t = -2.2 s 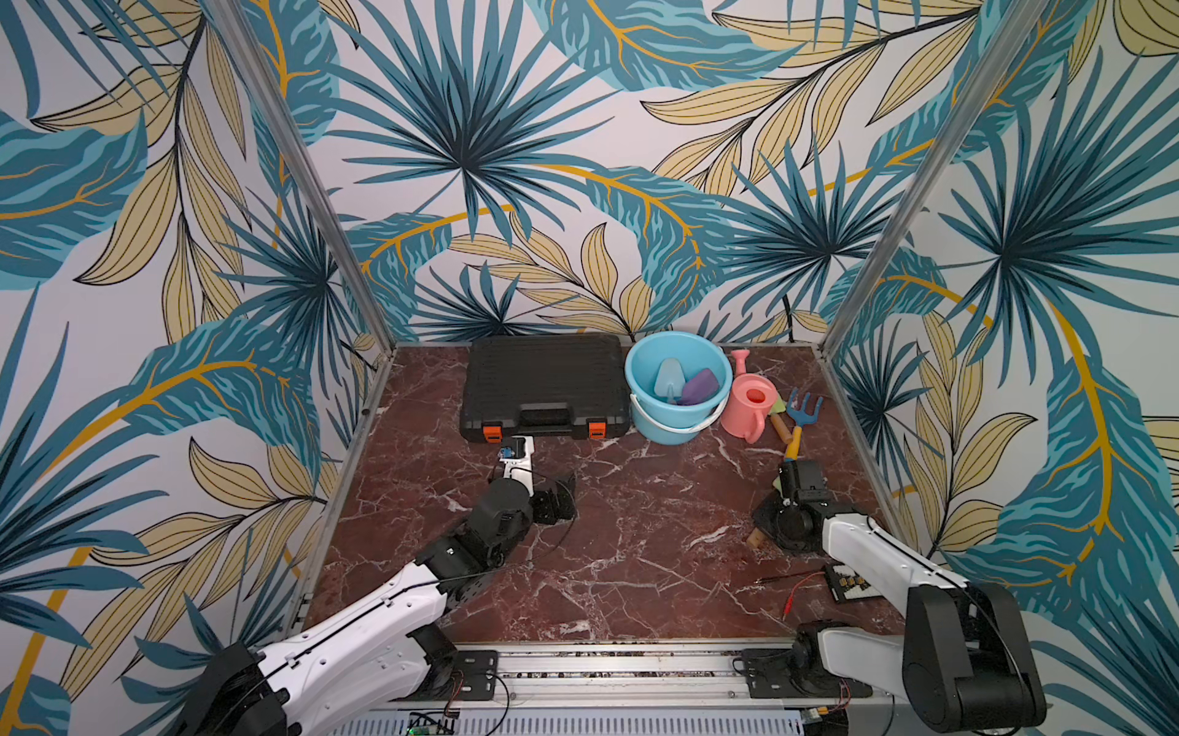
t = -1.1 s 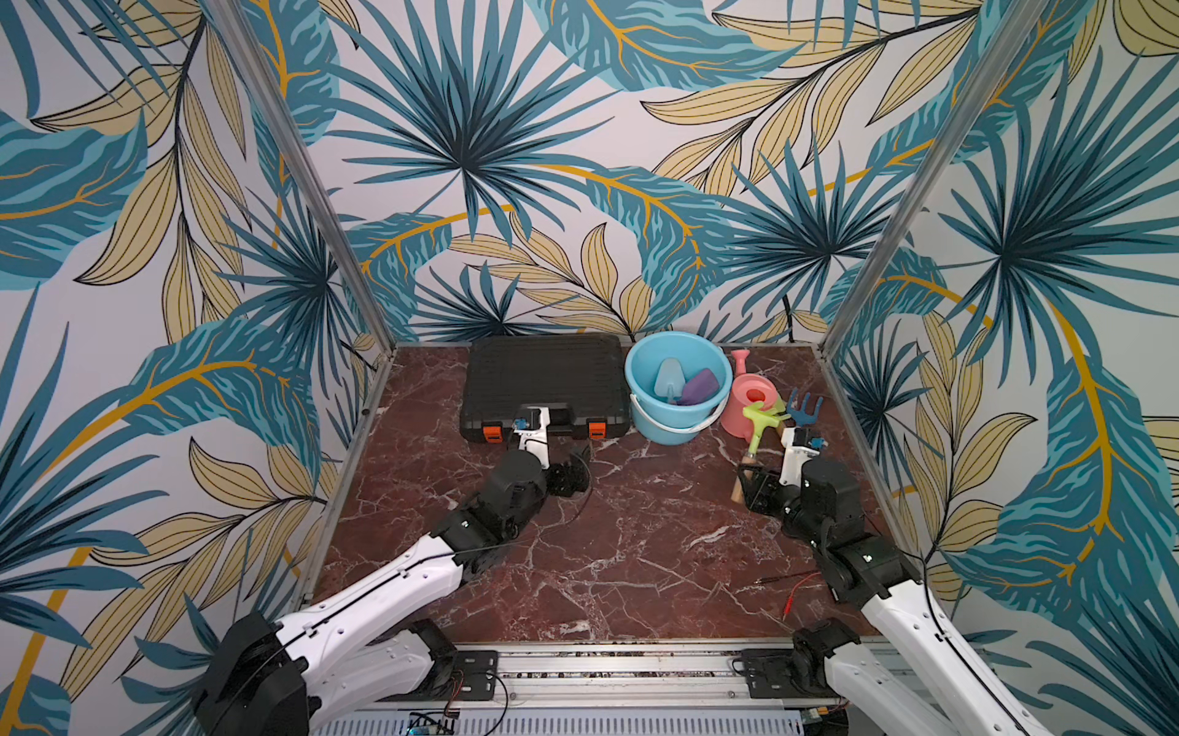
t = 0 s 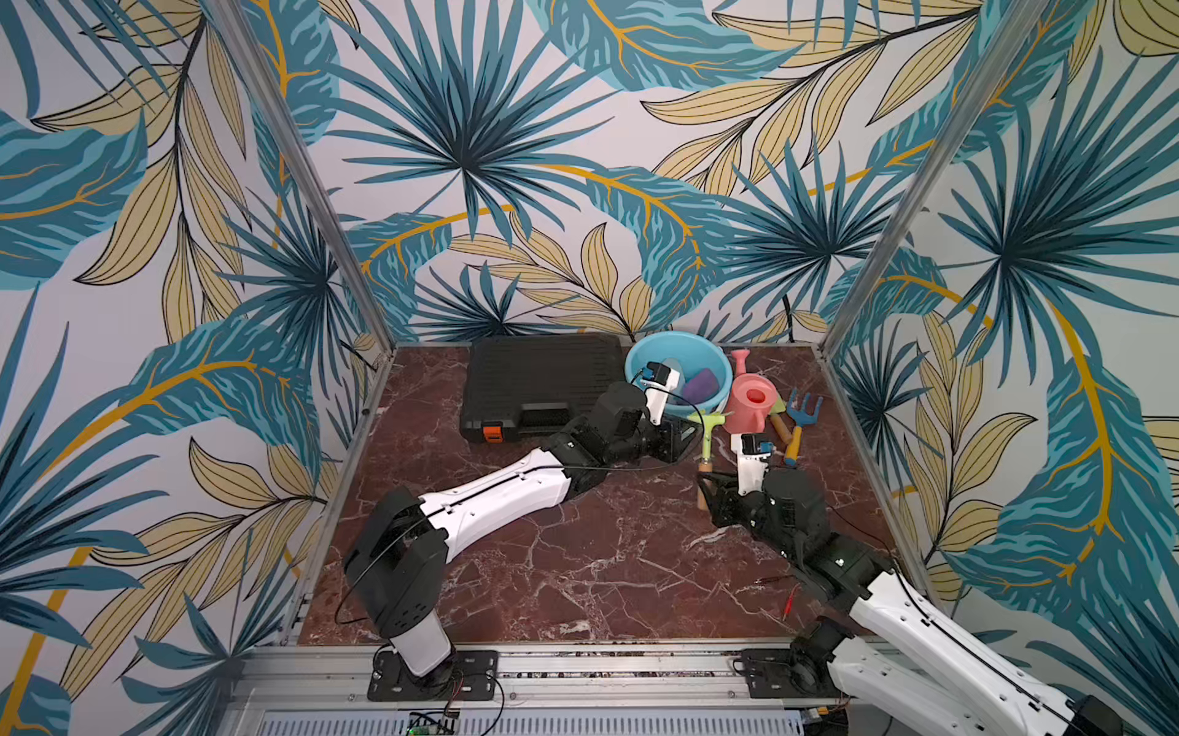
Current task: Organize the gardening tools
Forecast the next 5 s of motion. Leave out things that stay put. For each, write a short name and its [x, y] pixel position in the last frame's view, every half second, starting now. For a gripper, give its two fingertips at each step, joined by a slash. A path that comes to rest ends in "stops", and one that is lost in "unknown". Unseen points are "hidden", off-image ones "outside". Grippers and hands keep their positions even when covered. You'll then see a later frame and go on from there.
green hand rake with wooden handle: [706, 453] [707, 451] [686, 408] [688, 343] [682, 365] [663, 382] stops
robot's left gripper: [690, 425]/[702, 429] [710, 419]/[712, 419] [679, 386]/[681, 387] [688, 298]/[690, 298] [686, 338]/[692, 338] [655, 319]/[693, 324] [601, 381]/[645, 388] [535, 450]/[583, 458] [540, 457]/[587, 463] [546, 460]/[593, 468] [550, 460]/[596, 469]
robot's right gripper: [698, 475]/[708, 473] [696, 471]/[706, 470] [688, 471]/[732, 467] [690, 473]/[735, 471] [692, 473]/[738, 470] [692, 473]/[738, 471] [706, 468]/[756, 471] [744, 460]/[795, 473] [790, 441]/[818, 457] [784, 420]/[805, 434] [771, 425]/[789, 436]

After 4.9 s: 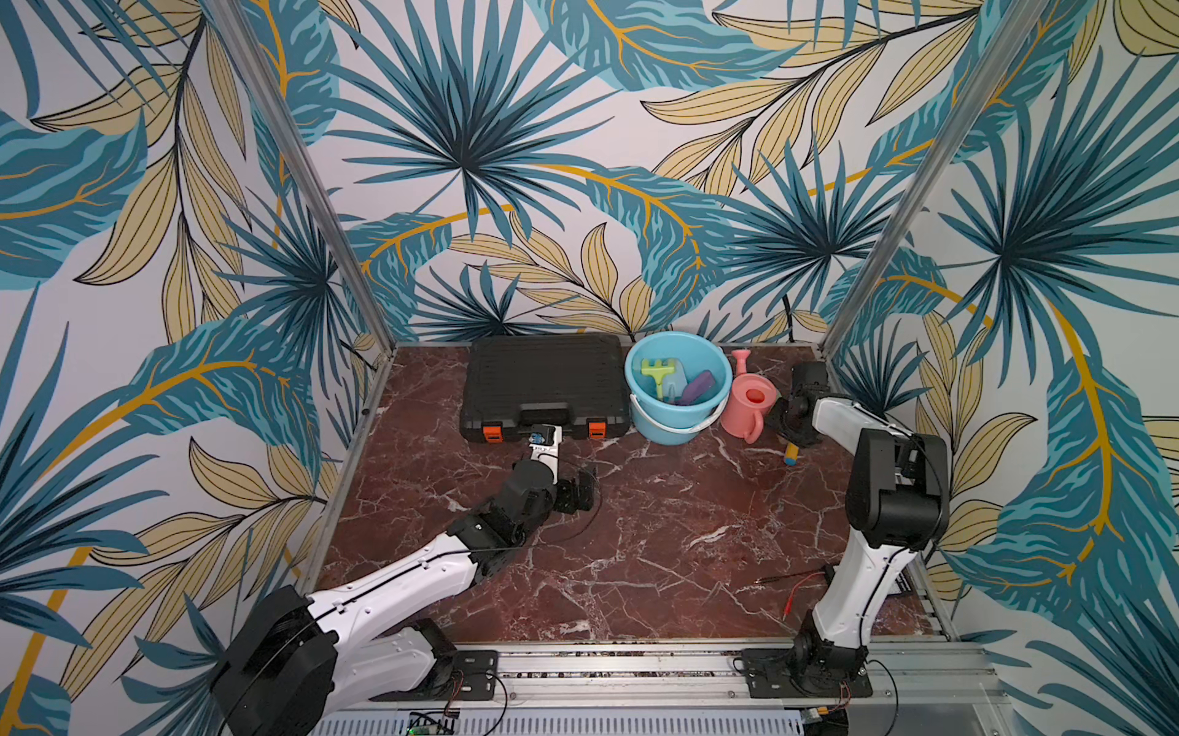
green trowel with wooden handle: [776, 416] [784, 412] [801, 405] [795, 394] [737, 396] [686, 400] [665, 415] [656, 421] [654, 400] [651, 365] [671, 335]
robot's left gripper: [549, 460]/[596, 468] [550, 460]/[596, 469] [551, 459]/[597, 467] [550, 461]/[596, 467] [542, 459]/[590, 465] [576, 434]/[614, 441] [632, 367]/[661, 377] [634, 382]/[649, 387] [645, 384]/[647, 385] [638, 337]/[641, 337] [666, 292]/[669, 292]
robot's right gripper: [772, 423]/[792, 435] [775, 432]/[788, 441] [779, 439]/[789, 445] [803, 413]/[813, 420] [742, 416]/[754, 419] [682, 456]/[694, 453] [661, 466]/[673, 461] [659, 468]/[670, 462] [650, 472]/[682, 457] [679, 455]/[731, 450] [690, 451]/[744, 451]

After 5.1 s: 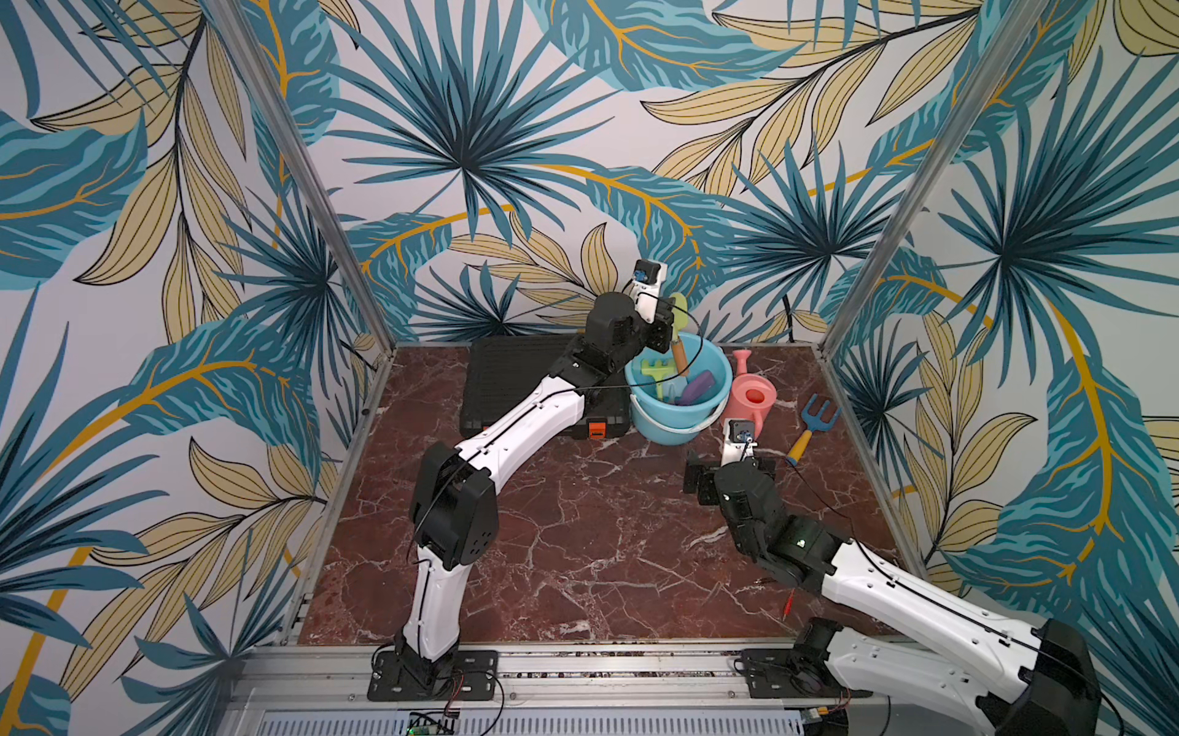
green trowel with wooden handle: [676, 329] [666, 385] stops
blue garden fork with yellow handle: [811, 427] [811, 427] [811, 427] [811, 427] [811, 427] [811, 427] [811, 428] [814, 432] [812, 434] [799, 405] [761, 391]
robot's left gripper: [673, 300]/[675, 301] [673, 339]/[696, 350] [642, 335]/[684, 355] [597, 405]/[642, 424] [561, 443]/[607, 455] [562, 449]/[607, 458] [567, 452]/[612, 462] stops
robot's right gripper: [690, 451]/[744, 451] [691, 450]/[745, 450] [693, 449]/[747, 449] [700, 446]/[754, 447] [754, 435]/[808, 451] [802, 451]/[847, 479] [793, 443]/[814, 459] [796, 456]/[805, 463] [792, 465]/[803, 473] [796, 441]/[808, 448] [740, 439]/[754, 440]

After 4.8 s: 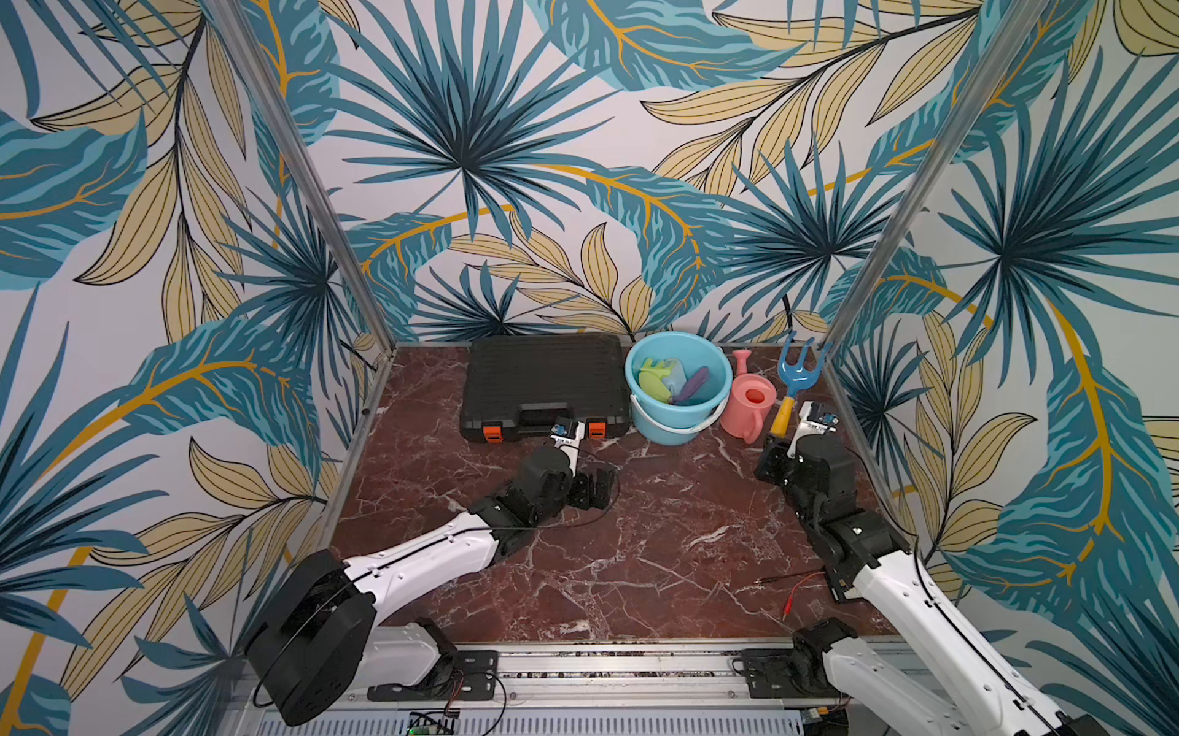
blue garden fork with yellow handle: [792, 388] [725, 402] [681, 418] [679, 416] [681, 416] [670, 397] [665, 348] [664, 355] [665, 374] stops
robot's left gripper: [571, 460]/[615, 471] [566, 449]/[611, 461] [611, 399]/[644, 412] [645, 396]/[661, 401] [665, 391]/[667, 391] [652, 379]/[654, 380] [641, 314]/[643, 314] [665, 333]/[667, 333] [648, 350]/[680, 364] [573, 358]/[620, 374] [433, 437]/[487, 427]
robot's right gripper: [767, 436]/[780, 440] [712, 459]/[726, 458] [682, 471]/[695, 467] [681, 469]/[694, 464] [682, 468]/[695, 464] [680, 463]/[734, 454] [722, 450]/[780, 457] [730, 449]/[788, 458] [728, 449]/[785, 458] [709, 456]/[765, 457] [705, 459]/[759, 455]

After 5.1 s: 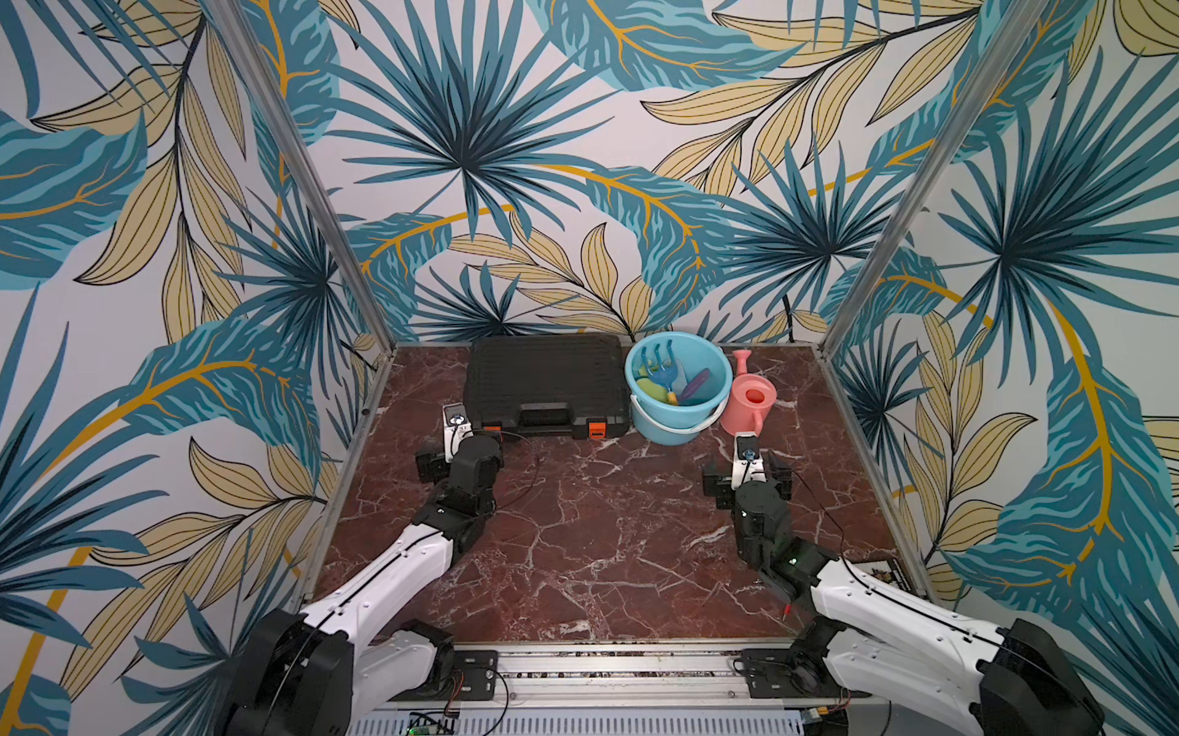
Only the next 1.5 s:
robot's right gripper: [714, 454]/[768, 452] [733, 446]/[782, 445] [741, 439]/[789, 441] [741, 439]/[788, 441]

